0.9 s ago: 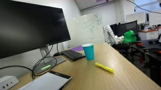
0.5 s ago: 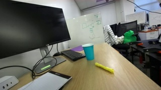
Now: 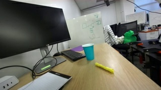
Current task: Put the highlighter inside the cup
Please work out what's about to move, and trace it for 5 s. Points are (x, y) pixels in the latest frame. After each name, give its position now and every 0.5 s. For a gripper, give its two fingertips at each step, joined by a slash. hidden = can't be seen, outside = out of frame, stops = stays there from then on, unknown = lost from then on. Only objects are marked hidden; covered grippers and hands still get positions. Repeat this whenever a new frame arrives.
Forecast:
yellow highlighter: (104, 68) (104, 68) (104, 68) (104, 68) (104, 68) (102, 67) (97, 63) (89, 49) (82, 37) (83, 33) (87, 31)
gripper: (108, 6)/(106, 2) (112, 25)/(107, 26) (112, 43)/(105, 46) (109, 54)/(100, 59) (104, 63)/(97, 68) (99, 67)/(97, 68) (94, 62)/(92, 63) (85, 47)/(83, 48) (81, 36)/(79, 37) (81, 31)/(79, 32) (86, 28)/(84, 29)

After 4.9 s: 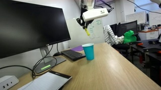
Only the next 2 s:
yellow highlighter: (87, 31) (86, 35) (87, 41) hidden hidden
gripper: (86, 28)/(84, 29) (86, 32)/(84, 33) (86, 38)/(84, 38) (88, 41)/(85, 42) (90, 39)/(82, 43)

